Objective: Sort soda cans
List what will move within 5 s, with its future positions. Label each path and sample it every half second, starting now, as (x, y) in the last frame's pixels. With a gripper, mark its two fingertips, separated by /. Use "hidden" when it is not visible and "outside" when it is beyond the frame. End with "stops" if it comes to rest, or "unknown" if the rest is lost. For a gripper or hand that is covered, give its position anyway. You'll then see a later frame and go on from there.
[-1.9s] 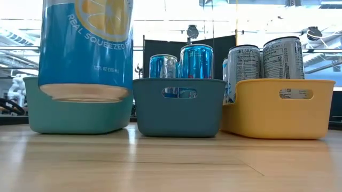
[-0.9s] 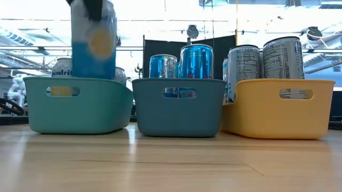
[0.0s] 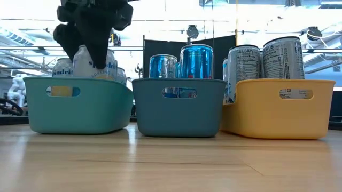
robot's left gripper: (85, 67)/(99, 58) (86, 68)/(100, 59) (92, 57)/(111, 42) (94, 4)/outside outside outside outside outside (125, 10)/outside (127, 12)/outside (126, 11)/outside
robot's right gripper: outside outside outside outside outside outside outside/(224, 3) outside outside/(245, 27) (265, 15)/(253, 36) (274, 29)/(258, 50)

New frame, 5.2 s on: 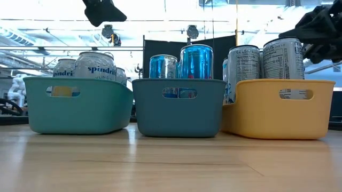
robot's left gripper: (124, 9)/outside (124, 8)/outside (128, 2)/outside (133, 2)/outside (135, 11)/outside (105, 32)/(89, 6) (95, 41)/(83, 21) (90, 45)/(74, 26) stops
robot's right gripper: (278, 36)/(263, 57) (288, 39)/(269, 58) (297, 40)/(272, 56) stops

